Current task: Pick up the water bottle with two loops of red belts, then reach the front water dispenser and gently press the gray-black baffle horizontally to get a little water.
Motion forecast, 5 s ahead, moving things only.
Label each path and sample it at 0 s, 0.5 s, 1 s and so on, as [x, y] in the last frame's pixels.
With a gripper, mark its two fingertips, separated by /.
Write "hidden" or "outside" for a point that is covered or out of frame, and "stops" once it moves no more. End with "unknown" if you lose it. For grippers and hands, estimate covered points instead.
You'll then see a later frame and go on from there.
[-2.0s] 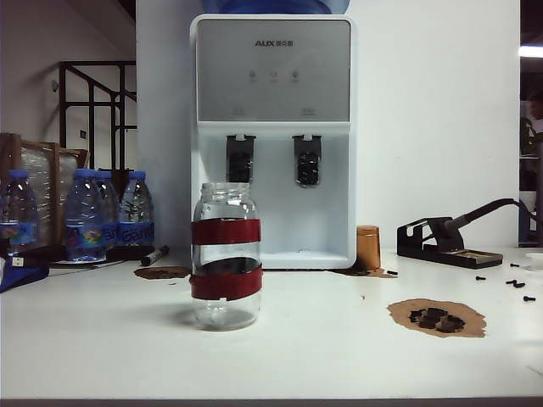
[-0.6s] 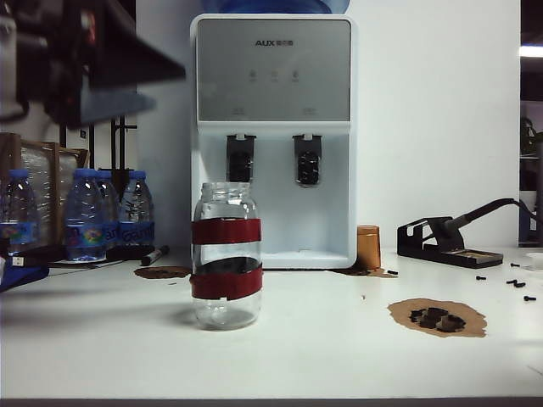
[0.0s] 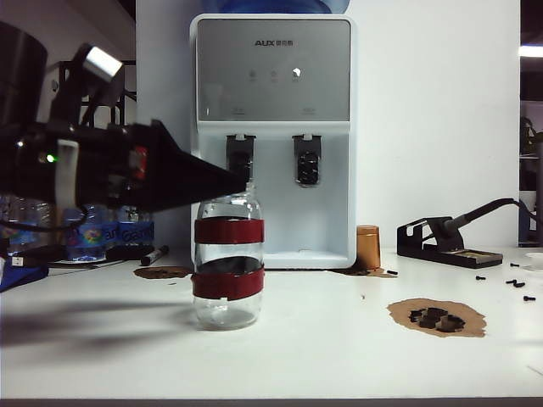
clear bottle with two red bands: [228, 256] [230, 256] [237, 218] [245, 184] [243, 197] [241, 180] [239, 178] [236, 183] [237, 185] [237, 197] [246, 173]
robot's left gripper: [220, 191]/[244, 182] [225, 256]/[258, 273] [231, 238]/[260, 250] [241, 185]/[275, 190] [233, 203]/[268, 207] [230, 188]/[264, 192] [230, 181]/[264, 185] [222, 189]/[256, 192] [225, 189]/[259, 192] [232, 203]/[266, 207] [237, 181]/[272, 182]

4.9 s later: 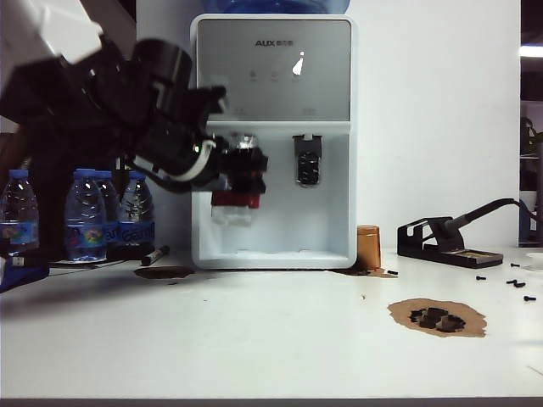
clear bottle with two red bands: [238, 180] [276, 150] [284, 202] [285, 247] [266, 257] [248, 256] [240, 256] [230, 257] [226, 257] stops
robot's left gripper: [232, 188]/[267, 190] [270, 156]/[308, 151] [295, 200]/[339, 198] [289, 248]/[332, 257] [276, 264]/[317, 282] [239, 264]/[276, 280] [214, 306]/[262, 334] [200, 306]/[245, 334] [133, 307]/[165, 327] [27, 101]/[31, 102] outside
robot's right gripper: outside outside outside outside [513, 63]/[513, 63] [414, 111]/[414, 111] [414, 112]/[414, 112] outside outside outside outside

